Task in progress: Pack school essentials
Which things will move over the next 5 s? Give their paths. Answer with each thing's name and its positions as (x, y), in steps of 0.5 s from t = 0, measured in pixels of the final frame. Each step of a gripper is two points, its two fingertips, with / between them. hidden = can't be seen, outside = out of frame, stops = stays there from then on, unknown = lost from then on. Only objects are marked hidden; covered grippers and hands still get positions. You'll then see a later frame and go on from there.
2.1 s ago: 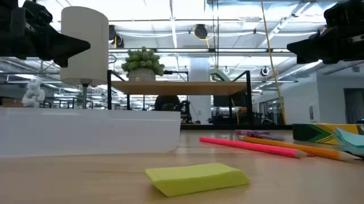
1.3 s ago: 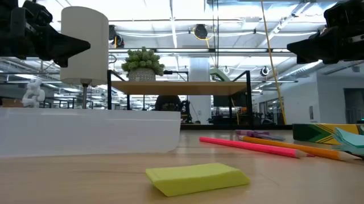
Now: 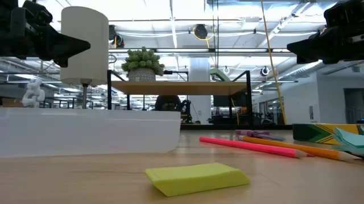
robot's left gripper: (90, 46)/(89, 45) (90, 46)/(89, 45) (90, 46)/(89, 45) (90, 46)/(89, 45) (90, 46)/(89, 45) (90, 46)/(89, 45) (88, 31)/(88, 30) outside outside outside outside
robot's right gripper: (293, 53)/(293, 53) (293, 53)/(293, 53) (293, 53)/(293, 53) (293, 53)/(293, 53) (293, 53)/(293, 53) (292, 53)/(292, 53) (292, 53)/(292, 53) (292, 52)/(292, 52) (292, 52)/(292, 52) (292, 52)/(292, 52) (290, 31)/(290, 31)

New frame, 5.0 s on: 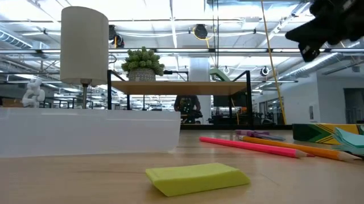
robot's left gripper: outside outside outside (153, 0)/outside (166, 16)/(166, 16) (174, 9)/(173, 8) (207, 16)/(203, 13) (235, 78)/(226, 78) (237, 131)/(224, 135) (230, 135)/(219, 137) (227, 144)/(217, 147)
robot's right gripper: (290, 32)/(290, 32) outside (263, 8)/(263, 8) (247, 37)/(247, 37) (245, 41)/(245, 41) (249, 46)/(249, 46) (269, 61)/(269, 61) (283, 56)/(283, 56) (289, 55)/(289, 55) stops

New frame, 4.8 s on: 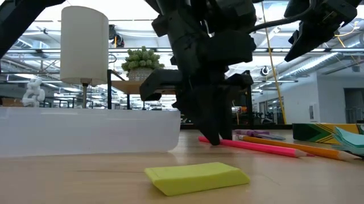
pink colored pencil: (254, 147) (258, 146) (258, 143) (249, 133) (237, 112) (223, 54) (181, 11) (184, 1) (160, 1) (77, 63) (69, 110)
orange pencil with eraser: (298, 148) (299, 148) (301, 148) (306, 147) (300, 146) stops
robot's left gripper: (227, 143)/(216, 146) (223, 145)/(220, 146) (225, 146)/(222, 146) (220, 138)/(218, 139) (214, 111)/(212, 112) (202, 59)/(201, 59) (167, 14)/(167, 12) outside outside (70, 65)/(70, 64) (51, 113)/(51, 112)
robot's right gripper: (289, 55)/(289, 55) (289, 55)/(289, 55) (289, 55)/(289, 55) (293, 58)/(293, 58) (295, 59)/(295, 59) (292, 57)/(292, 57) (285, 51)/(285, 51) (275, 41)/(275, 41) (263, 24)/(263, 24) stops

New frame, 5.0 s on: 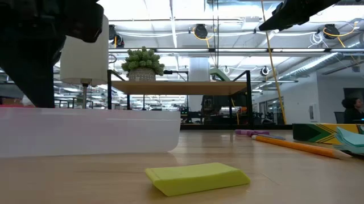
pink colored pencil: (69, 113) (73, 115) (77, 135) (78, 148) stops
orange pencil with eraser: (299, 146) (299, 146) (299, 146) (299, 146) (299, 146) (299, 146) (299, 146) (299, 146) (301, 146) (299, 144) (289, 142)
teal sticky note pad: (351, 142) (351, 142) (351, 142) (351, 142) (351, 142) (351, 142) (351, 142) (351, 142) (352, 142) (356, 144) (360, 147)
robot's left gripper: (51, 114)/(52, 113) (54, 118)/(54, 118) (55, 114)/(49, 109) (88, 98)/(86, 92) (128, 37)/(126, 31) (143, 39)/(142, 38) (131, 47)/(129, 44) (132, 16)/(129, 9) (136, 6)/outside stops
robot's right gripper: (264, 26)/(264, 26) (264, 26)/(264, 26) (265, 27)/(265, 27) (266, 30)/(266, 30) (258, 55)/(258, 56) (260, 69)/(259, 73) (271, 98)/(267, 99) (291, 117)/(288, 118) (293, 130)/(292, 128) (290, 138)/(290, 136) (288, 137)/(288, 137)

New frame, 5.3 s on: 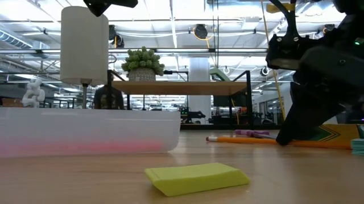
orange pencil with eraser: (284, 142) (276, 134) (270, 129) (256, 90) (243, 51) (241, 45) (238, 54) (224, 54) (222, 58) stops
robot's left gripper: (138, 4)/outside (138, 4)/outside outside outside outside (185, 15)/outside (191, 35)/(197, 25) (190, 50)/(197, 47) (189, 55)/(196, 53) (189, 54)/(196, 52) (192, 54)/(195, 53)
robot's right gripper: (283, 133)/(284, 133) (276, 126)/(276, 126) (276, 119)/(276, 119) (263, 49)/(262, 50) (255, 37)/(254, 37) (251, 41)/(250, 42) (257, 60)/(256, 60) (235, 56)/(234, 56) stops

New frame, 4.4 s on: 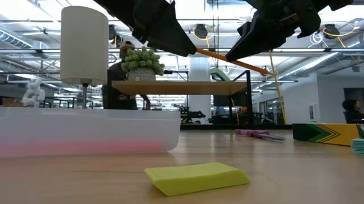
orange pencil with eraser: (222, 57) (220, 56) (219, 55) (200, 51) (178, 47) (102, 56) (89, 72) (96, 80) (95, 132) (94, 145) (94, 145)
robot's left gripper: (189, 54)/(196, 52) (191, 54)/(195, 52) (193, 54)/(193, 54) (193, 55)/(194, 55) (151, 51)/(151, 51) (38, 41)/(36, 39) (31, 59)/(30, 59) (54, 69)/(53, 69) (59, 99)/(56, 99) (71, 86)/(65, 81) (127, 35)/(127, 31)
robot's right gripper: (233, 58)/(233, 58) (233, 58)/(233, 58) (231, 55)/(231, 55) (233, 48)/(227, 51) (258, 4)/(243, 18) (276, 12)/(259, 24) (276, 13)/(259, 24) (276, 13)/(259, 25) (276, 13)/(259, 24) (276, 13)/(259, 25) (252, 41)/(257, 50)

